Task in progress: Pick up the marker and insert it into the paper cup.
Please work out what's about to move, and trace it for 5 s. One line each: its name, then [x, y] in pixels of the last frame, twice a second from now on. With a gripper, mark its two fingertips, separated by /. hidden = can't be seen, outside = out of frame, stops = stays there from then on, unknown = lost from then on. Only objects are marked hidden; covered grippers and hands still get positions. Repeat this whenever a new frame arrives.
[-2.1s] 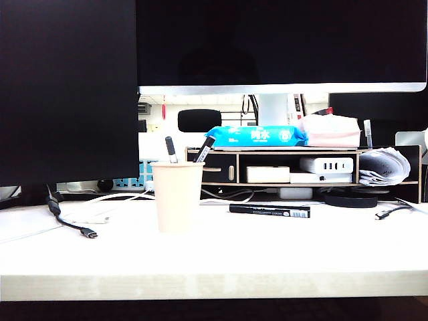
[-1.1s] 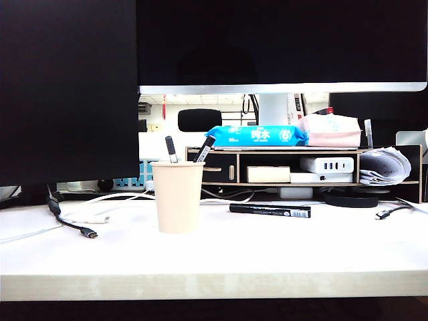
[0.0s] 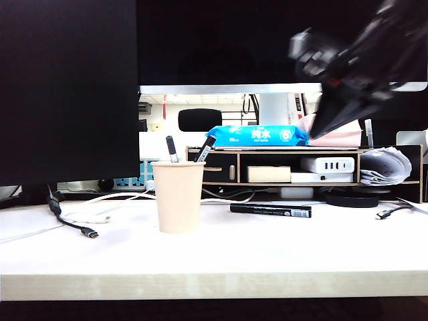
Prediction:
robot's right gripper: [312, 137]/[313, 137] [281, 143]/[281, 143] [261, 166]/[262, 166] [241, 187]/[241, 187] [238, 195]/[245, 194] [235, 197]/[241, 195] [233, 197]/[242, 195] [231, 200]/[245, 196] [232, 214]/[246, 210] [231, 215]/[243, 211] [236, 214]/[240, 212]

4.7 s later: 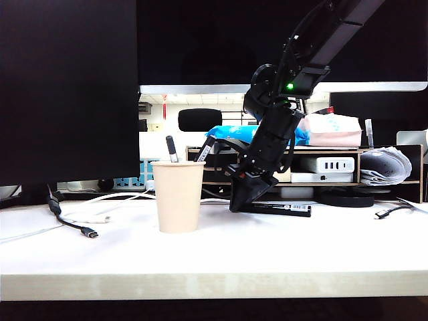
black marker with barcode label: [271, 210] [270, 210] [271, 191] [272, 160] [229, 94] [186, 77] [179, 78] [183, 45] hidden hidden [249, 3]
robot's right gripper: [233, 214]/[241, 212] [236, 214]/[240, 212] [236, 213]/[241, 212] [236, 162]/[240, 161] [197, 69]/[200, 74] [148, 44]/[150, 50] [142, 51]/[142, 57] [147, 6]/[148, 12] outside outside outside

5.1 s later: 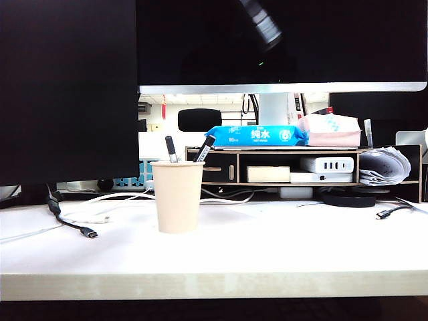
black marker with barcode label: [249, 3] [199, 44] [183, 55] [163, 48] [159, 34] [170, 31] [176, 46] [187, 62] [198, 76] [197, 86] [184, 108]
robot's right gripper: outside [162, 15]/[163, 19] [154, 19]/[156, 23] [126, 14]/[129, 18] outside outside outside [160, 23]/[165, 25] [184, 38]/[189, 40] [176, 43]/[181, 45] [168, 66]/[173, 68]

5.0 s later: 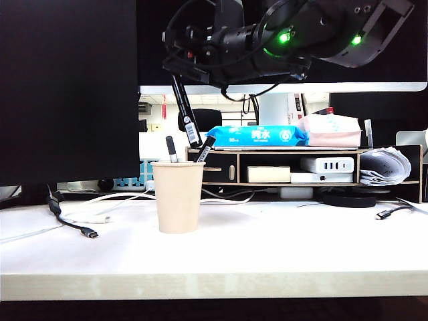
black marker with barcode label: [185, 107] [177, 122] [171, 130] [170, 144] [170, 145] [171, 146] [175, 173] [176, 178] stops
robot's right gripper: [168, 66]/[173, 68] [160, 80]/[165, 82] [154, 87]/[160, 88] [153, 104]/[158, 105] [152, 107]/[158, 108] [151, 107]/[159, 109] [151, 107]/[160, 109] [151, 107]/[160, 109] [171, 72]/[172, 72] [248, 38]/[248, 38] [330, 31]/[331, 31]

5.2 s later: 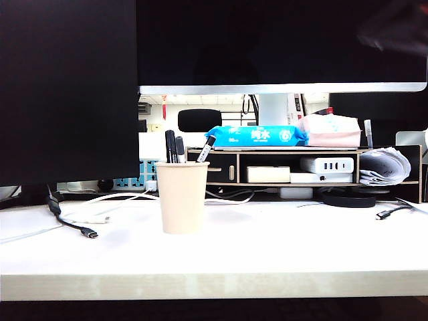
robot's right gripper: [361, 32]/[362, 32] [424, 34]/[425, 35] outside outside outside outside outside outside outside stops

